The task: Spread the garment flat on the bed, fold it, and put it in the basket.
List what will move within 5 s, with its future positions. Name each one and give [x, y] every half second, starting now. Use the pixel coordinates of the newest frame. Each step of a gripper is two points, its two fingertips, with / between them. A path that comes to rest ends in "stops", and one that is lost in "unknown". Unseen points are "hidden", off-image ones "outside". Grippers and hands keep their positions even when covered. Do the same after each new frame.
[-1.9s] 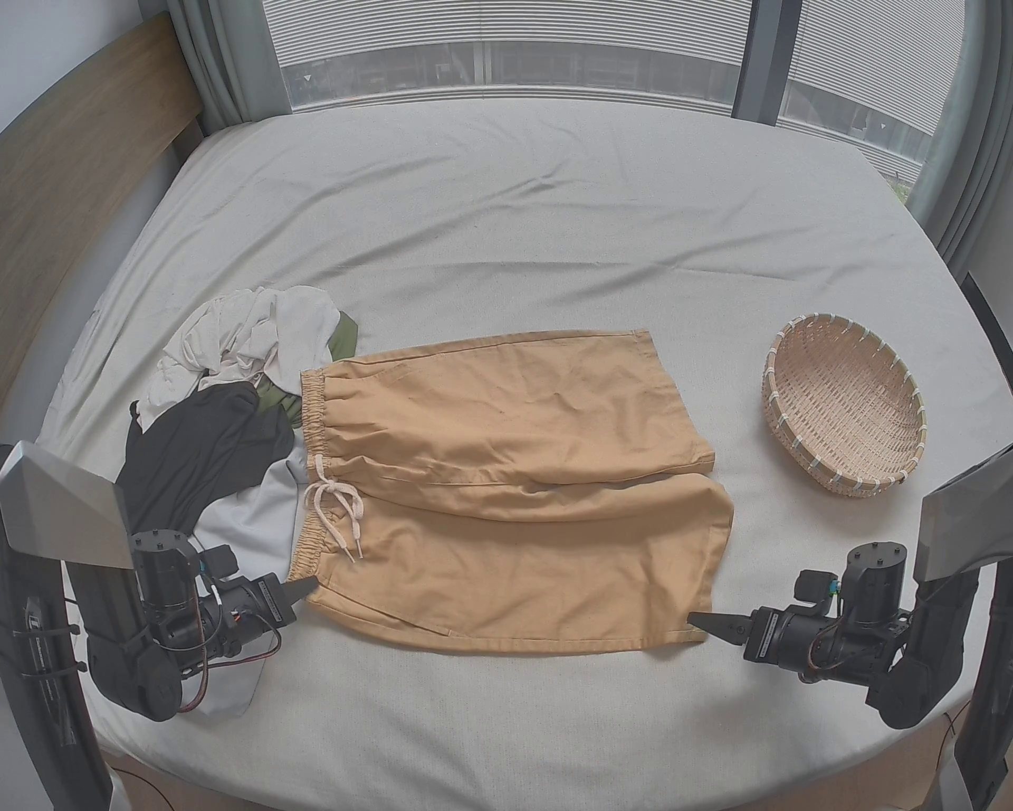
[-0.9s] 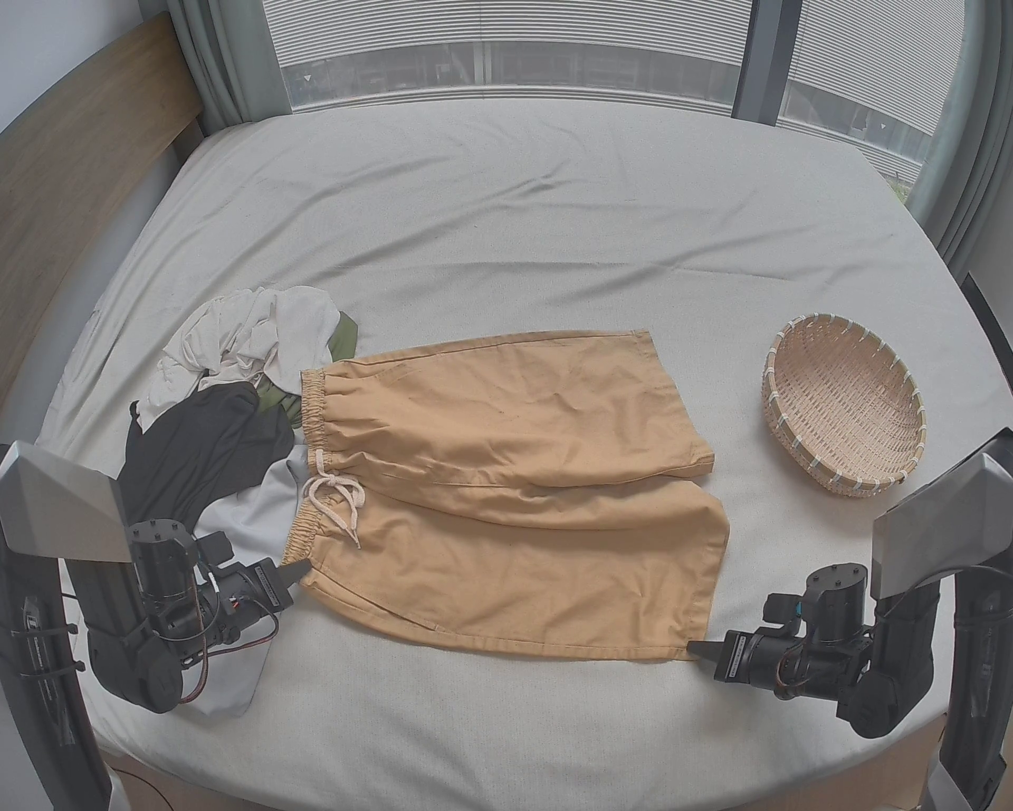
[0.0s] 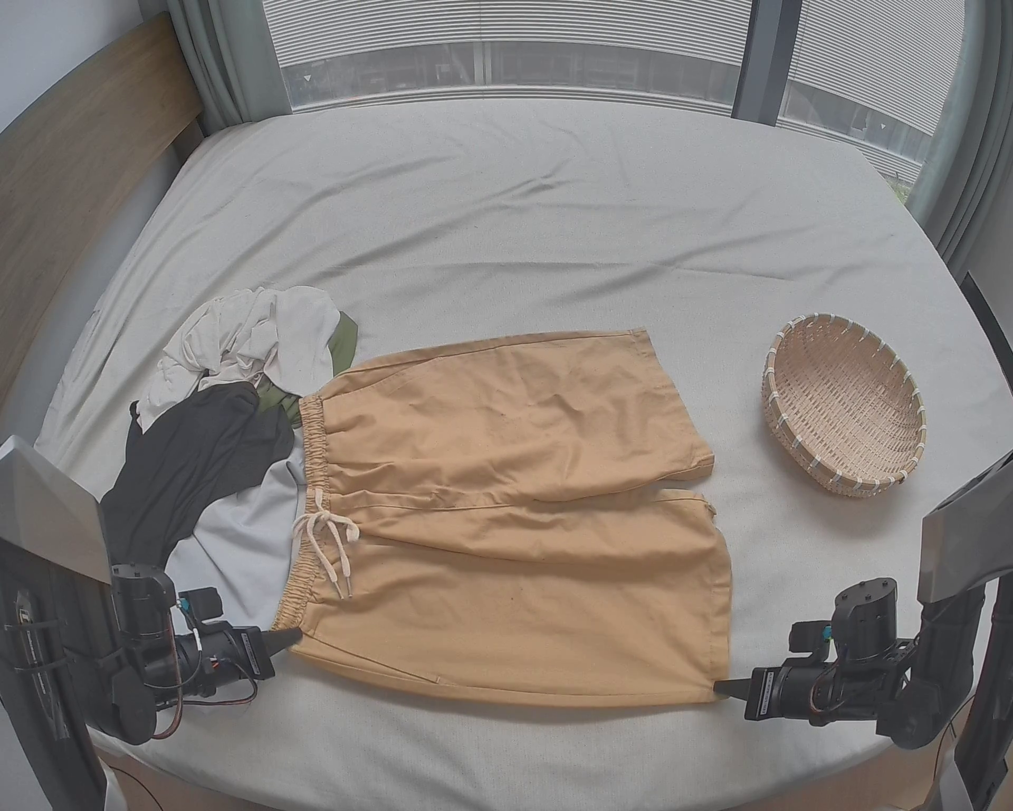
tan drawstring shorts: [510, 523] [510, 529] [510, 529] [511, 530] [512, 530] [511, 517] [513, 467] [516, 440] [515, 433] stops
robot's left gripper: [293, 636]/[297, 636] [298, 654]/[302, 654] [299, 654]/[303, 654] [301, 651]/[305, 651] [300, 653]/[303, 653] [299, 623]/[302, 624] [280, 510]/[283, 509] [284, 453]/[287, 451] [280, 441]/[283, 439] [281, 435]/[284, 432] [293, 439]/[297, 435]
robot's right gripper: [720, 682]/[723, 681] [697, 679]/[725, 676] [678, 691]/[723, 685] [702, 689]/[705, 688] [724, 702]/[727, 701] [728, 615]/[731, 614] [738, 483]/[740, 484] [742, 389]/[744, 390] [731, 365]/[733, 367] [707, 317]/[709, 319] [686, 321]/[689, 323]

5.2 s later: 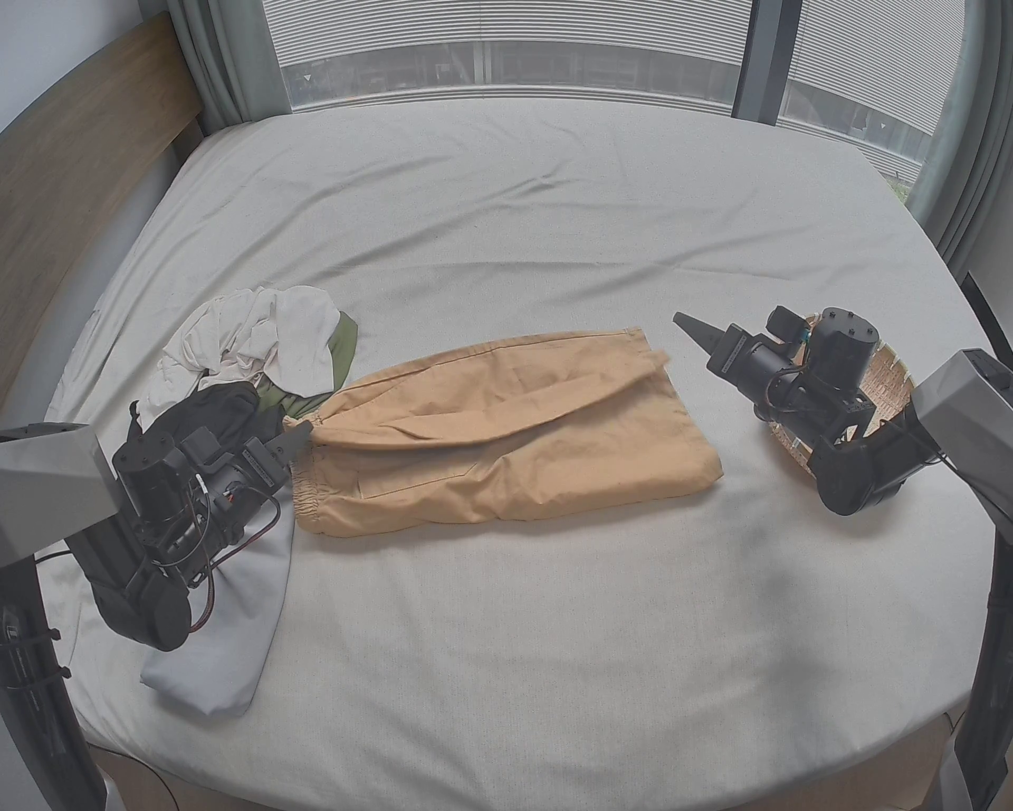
tan drawstring shorts: [508, 434] [506, 434] [505, 434] [505, 434] [505, 434] [505, 432] [525, 459] [545, 481] [558, 491] [571, 501] [568, 501]
robot's left gripper: [287, 448]/[313, 423] [272, 441]/[310, 404] [297, 467]/[339, 434] [321, 493]/[369, 468] [326, 498]/[378, 478] [320, 501]/[371, 480] [311, 500]/[361, 478] [317, 517]/[367, 496] [335, 540]/[384, 521] [375, 533]/[424, 516] [407, 520]/[424, 514]
robot's right gripper: [677, 309]/[704, 326] [690, 355]/[731, 379] [688, 457]/[728, 480] [655, 469]/[697, 492] [608, 427]/[650, 453] [639, 429]/[642, 431] [664, 480]/[668, 481] [721, 518]/[724, 519] [714, 504]/[764, 523] [774, 442]/[821, 462] [782, 420]/[828, 442]

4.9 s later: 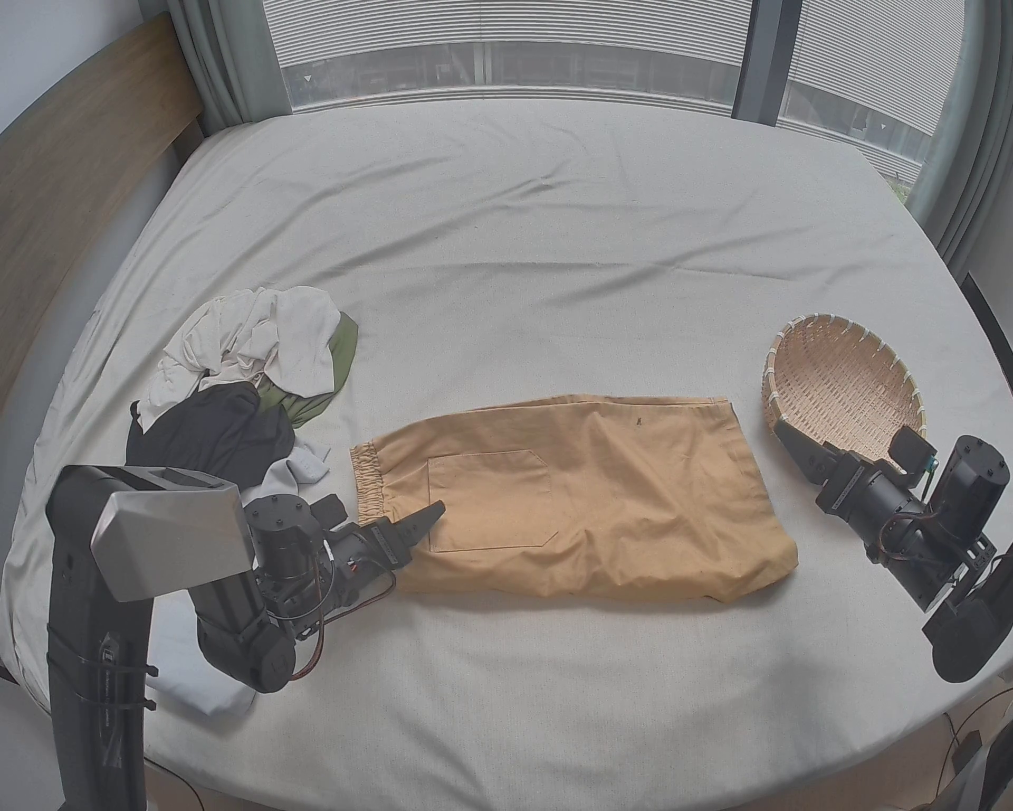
tan drawstring shorts: [573, 501] [549, 505] [481, 516] [502, 516] [560, 504] [581, 508] [582, 521] [595, 523] stops
robot's left gripper: [401, 522]/[438, 509] [364, 514]/[371, 510] [291, 513]/[297, 508] [356, 474]/[362, 471] [504, 450]/[512, 448] [582, 470]/[591, 469] [563, 488]/[620, 485] [544, 507]/[608, 508] [422, 527]/[486, 532] [377, 530]/[439, 536] [366, 534]/[429, 541]
robot's right gripper: [782, 419]/[828, 441] [764, 434]/[811, 453] [726, 452]/[776, 468] [718, 461]/[769, 475] [720, 463]/[769, 482] [722, 463]/[770, 482] [721, 464]/[770, 483] [725, 474]/[774, 492] [709, 515]/[757, 536] [670, 562]/[720, 582] [648, 569]/[698, 589]

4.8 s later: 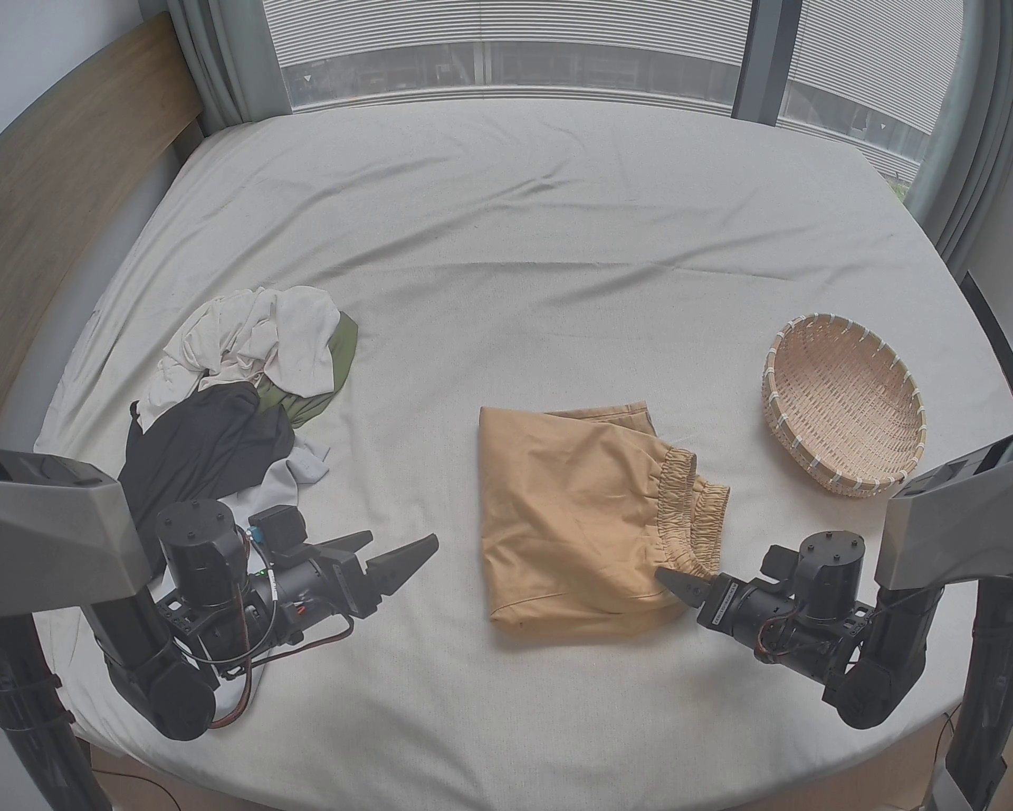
tan drawstring shorts: [595, 523] [595, 523] [594, 521] [599, 498] [609, 466] [621, 419] [650, 357] [727, 323] [804, 307] [848, 319] [853, 370]
robot's left gripper: [370, 534]/[432, 541] [363, 532]/[425, 538] [334, 533]/[396, 540] [329, 534]/[392, 543] [328, 531]/[392, 543] [332, 510]/[396, 521] [332, 514]/[397, 526] [333, 519]/[397, 531] [339, 527]/[404, 541] stops
robot's right gripper: [659, 568]/[709, 587] [634, 553]/[683, 577] [637, 552]/[662, 564] [635, 506]/[644, 511] [634, 426]/[642, 430] [649, 368]/[658, 372] [682, 286]/[690, 292] [771, 259]/[778, 265] [852, 254]/[858, 261] [887, 283]/[894, 290] [865, 330]/[902, 357]

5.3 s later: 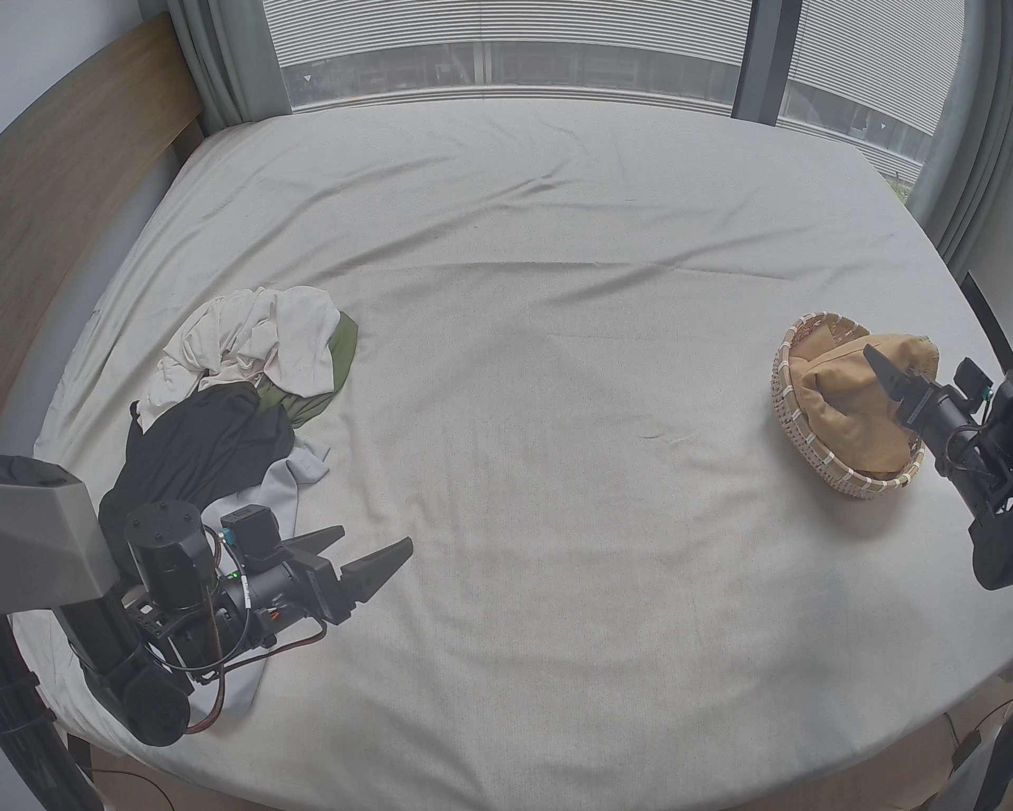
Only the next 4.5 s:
robot's left gripper: [343, 529]/[408, 544] [351, 515]/[420, 542] [231, 483]/[280, 527] [122, 603]/[153, 670] [72, 671]/[124, 710] [31, 668]/[98, 695] [28, 666]/[96, 695] [49, 679]/[122, 716] stops
robot's right gripper: [874, 343]/[914, 366] [821, 359]/[864, 363] [893, 491]/[920, 455] [968, 608]/[991, 555] [981, 650]/outside [980, 651]/outside [993, 641]/outside [958, 674]/[1009, 639] stops

